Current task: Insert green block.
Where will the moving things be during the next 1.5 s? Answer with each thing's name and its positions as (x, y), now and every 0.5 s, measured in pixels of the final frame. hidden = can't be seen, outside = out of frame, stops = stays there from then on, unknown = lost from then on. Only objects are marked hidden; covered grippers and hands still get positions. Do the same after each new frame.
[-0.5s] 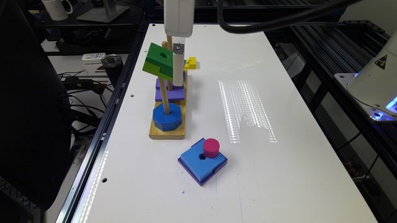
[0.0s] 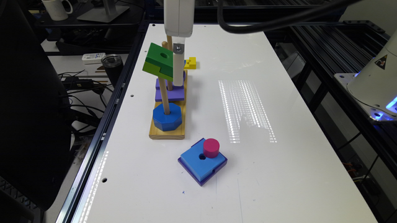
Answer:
green square block: (160, 62) (160, 76) (166, 108) (166, 108)

